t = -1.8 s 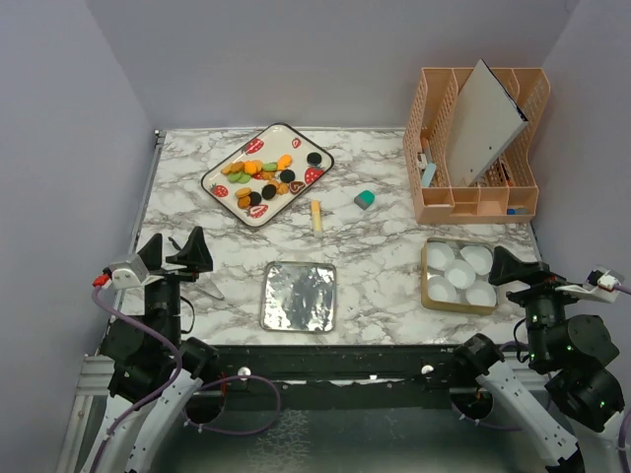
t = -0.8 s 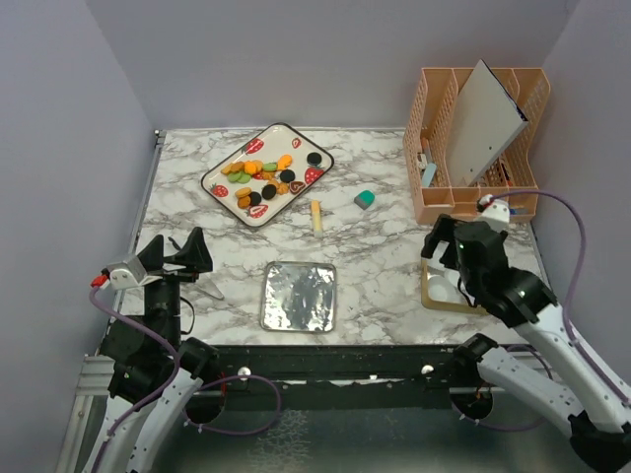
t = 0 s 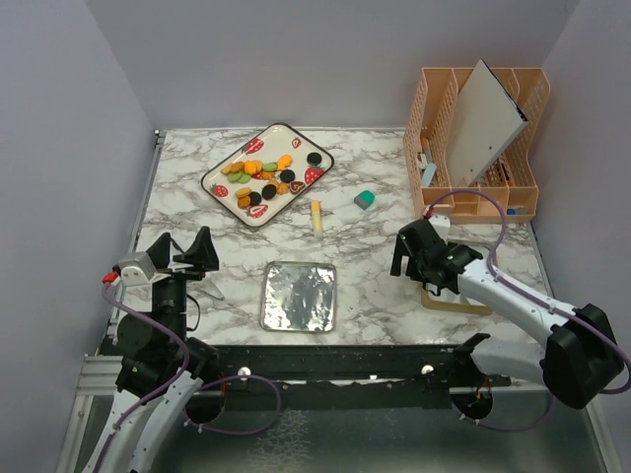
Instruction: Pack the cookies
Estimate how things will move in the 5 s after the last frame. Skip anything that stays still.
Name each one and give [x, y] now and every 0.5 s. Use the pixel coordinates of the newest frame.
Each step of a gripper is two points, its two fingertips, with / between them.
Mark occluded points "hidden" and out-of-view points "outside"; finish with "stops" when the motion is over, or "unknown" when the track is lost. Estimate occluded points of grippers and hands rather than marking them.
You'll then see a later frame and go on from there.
gold tin with white paper cups: [458, 275] [426, 268] [396, 258] [376, 242] stops
robot's left gripper: [167, 232]/[205, 226] [167, 232]/[205, 226] [167, 231]/[205, 226] [170, 230]/[208, 224] [188, 222]/[227, 214] [188, 237]/[220, 219] [176, 272]/[198, 244] [188, 299]/[205, 275] [186, 292]/[202, 273] [187, 286]/[199, 271] [196, 274]/[203, 267]
robot's right gripper: [398, 268]/[432, 274] [370, 259]/[402, 262] [334, 235]/[364, 237] [318, 217]/[348, 218] [337, 222]/[368, 221] [371, 231]/[403, 229] [386, 232]/[419, 233] stops

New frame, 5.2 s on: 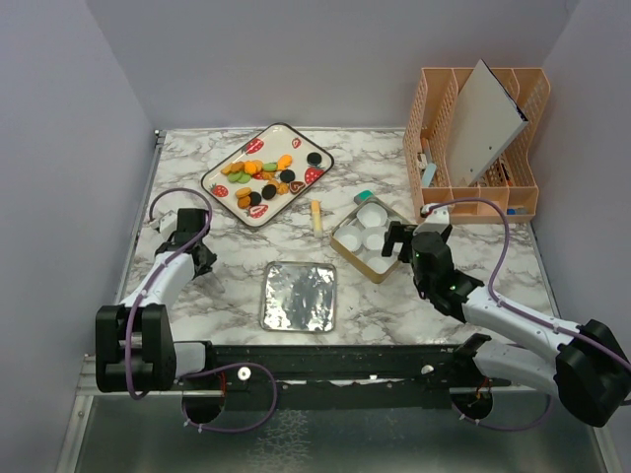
black-tipped metal tongs: [194, 257] [231, 235] [280, 235] [326, 237] [347, 240] [352, 240] stops
robot's left gripper: [197, 268]/[204, 262] [228, 232]/[237, 230] [278, 235]/[286, 236] [325, 246]/[332, 250] [342, 250]/[348, 254] [347, 249]/[353, 253] [334, 247]/[353, 259] [339, 245]/[357, 258] [341, 246]/[364, 258] [347, 248]/[366, 256] [352, 252]/[364, 258]
robot's right gripper: [386, 233]/[420, 234] [369, 228]/[401, 227] [354, 229]/[380, 231] [339, 222]/[359, 228] [339, 227]/[352, 234] [345, 229]/[348, 231] [347, 226]/[350, 230] [349, 226]/[351, 230] [351, 228]/[354, 232] stops

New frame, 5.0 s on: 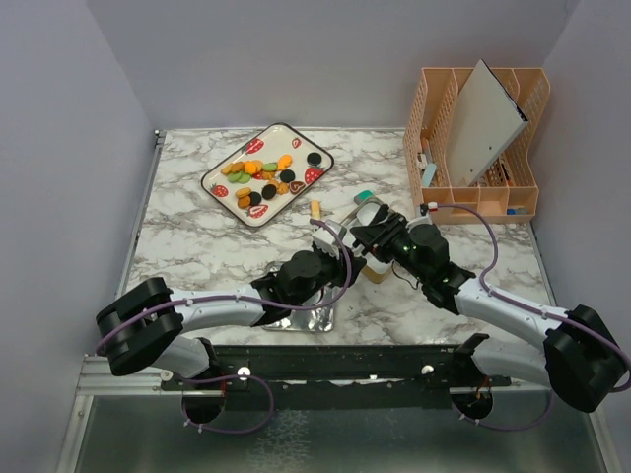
black-tipped metal tongs: [353, 242] [347, 245] [339, 247] [312, 219] [266, 210] [235, 205] [232, 195] [233, 198] [234, 202] [232, 195] [263, 195]
round orange cookie: [243, 192] [243, 192] [243, 192] [243, 192] hidden [243, 192] [243, 192] [243, 192] [243, 192] [240, 180] [277, 176]
robot's left gripper: [352, 252]/[364, 258] [349, 254]/[356, 258] [333, 257]/[345, 263] [303, 229]/[318, 232] [263, 219]/[278, 220] [230, 221]/[244, 218] [225, 209]/[240, 205] [225, 211]/[241, 207] [229, 214]/[240, 211] [228, 208]/[239, 205] [257, 201]/[268, 201]
robot's right gripper: [352, 230]/[355, 235] [351, 231]/[354, 237] [351, 231]/[356, 240] [363, 215]/[380, 226] [399, 212]/[427, 219] [422, 219]/[455, 226] [432, 221]/[465, 230] [434, 222]/[467, 231] stops

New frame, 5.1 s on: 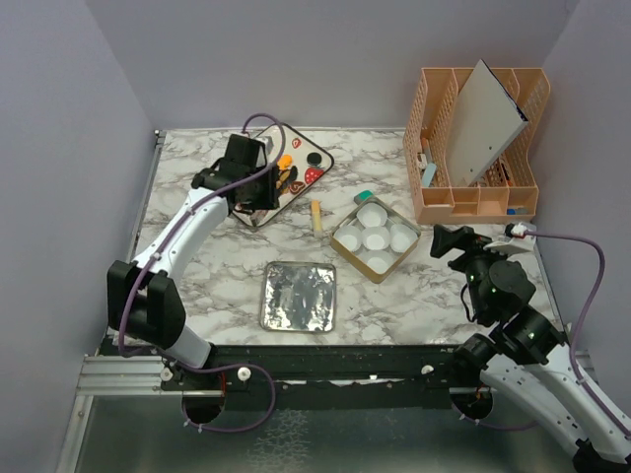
black-tipped metal tongs: [270, 195] [329, 222] [353, 226] [359, 227] [360, 225] [359, 222] [320, 208] [257, 202] [228, 210] [230, 214] [233, 216]
round orange cookie: [285, 176] [346, 204] [371, 213] hidden [372, 220] stops
robot's left gripper: [266, 204]/[277, 204] [322, 230]/[332, 233] [348, 233]/[358, 237] [347, 233]/[356, 237] [346, 230]/[361, 237] [347, 228]/[360, 235] [313, 206]/[326, 210] [249, 210]/[263, 210] [221, 222]/[235, 219] [225, 224]/[240, 220] [228, 226]/[243, 222]

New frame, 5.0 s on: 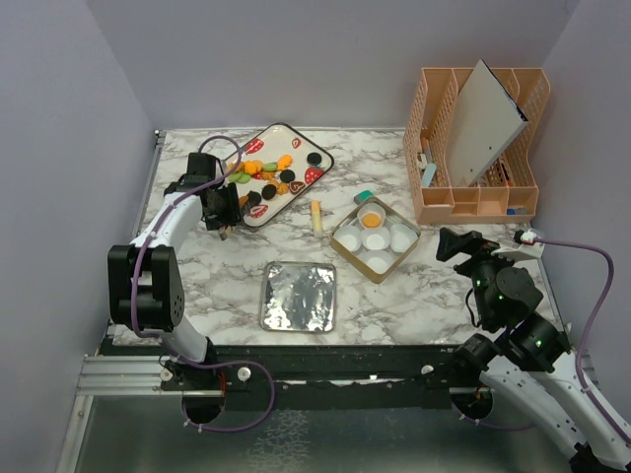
black-tipped metal tongs: [233, 216] [233, 217] [246, 210] [301, 215] [354, 233] [379, 243] [381, 244] [381, 244] [373, 231] [318, 206] [274, 199]
round orange cookie: [242, 201] [242, 200] [255, 192] [319, 195] [377, 216] [401, 232] [403, 234] [401, 239] stops
robot's left gripper: [229, 226]/[243, 222] [230, 225]/[242, 222] [238, 220]/[248, 218] [292, 221]/[302, 222] [345, 241]/[354, 246] [368, 250]/[376, 255] [370, 249]/[380, 256] [369, 250]/[381, 258] [367, 239]/[378, 246] [311, 214]/[324, 218] [251, 209]/[264, 210]

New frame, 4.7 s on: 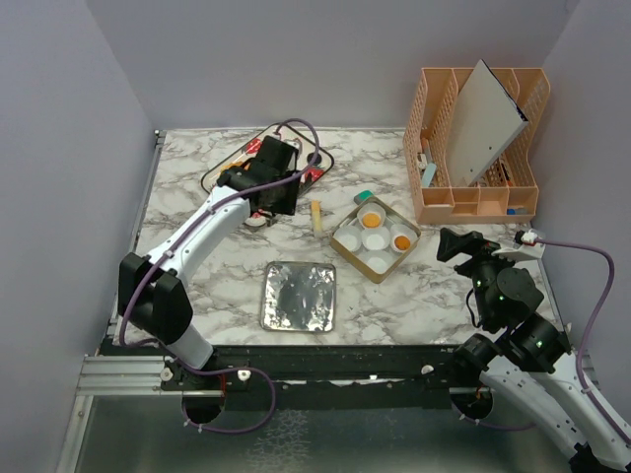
black-tipped metal tongs: [287, 195] [266, 202] [246, 209] [245, 209] [245, 204] [247, 202] [282, 214] [324, 229] [351, 238] [356, 242] [355, 246]
black sandwich cookie: hidden hidden hidden [254, 198] [255, 193] [260, 188] [302, 197] [348, 215] [375, 228] [378, 234] [376, 240]
robot's left gripper: [279, 206]/[293, 209] [237, 216]/[252, 216] [235, 223]/[251, 224] [234, 221]/[249, 221] [237, 217]/[250, 217] [236, 210]/[248, 210] [274, 219]/[284, 221] [323, 229]/[332, 234] [345, 245]/[353, 251] [346, 249]/[354, 255] [343, 251]/[353, 258]

